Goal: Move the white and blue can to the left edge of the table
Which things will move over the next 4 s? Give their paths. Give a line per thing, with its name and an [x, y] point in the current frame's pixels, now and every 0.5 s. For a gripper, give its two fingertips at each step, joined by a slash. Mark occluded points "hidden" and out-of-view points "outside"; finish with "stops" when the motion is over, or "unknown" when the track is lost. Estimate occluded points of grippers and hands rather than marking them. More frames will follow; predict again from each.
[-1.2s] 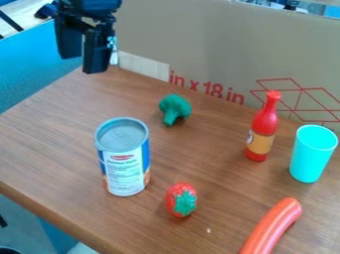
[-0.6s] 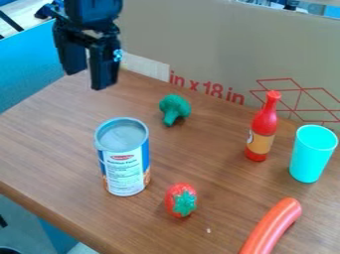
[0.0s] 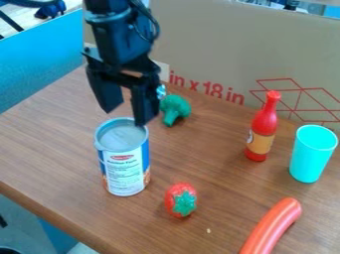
white and blue can: [123, 156] [123, 156] [121, 157] [108, 153] [70, 133] [41, 125] [29, 120] [26, 120] [26, 120]
black robot gripper: [115, 107]/[146, 121] [113, 126]/[144, 142] [106, 139]/[136, 156] [91, 132]/[121, 146] [53, 100]/[85, 114] [26, 96]/[57, 109] [8, 85]/[39, 97] [9, 73]/[38, 84] [19, 64]/[46, 74]

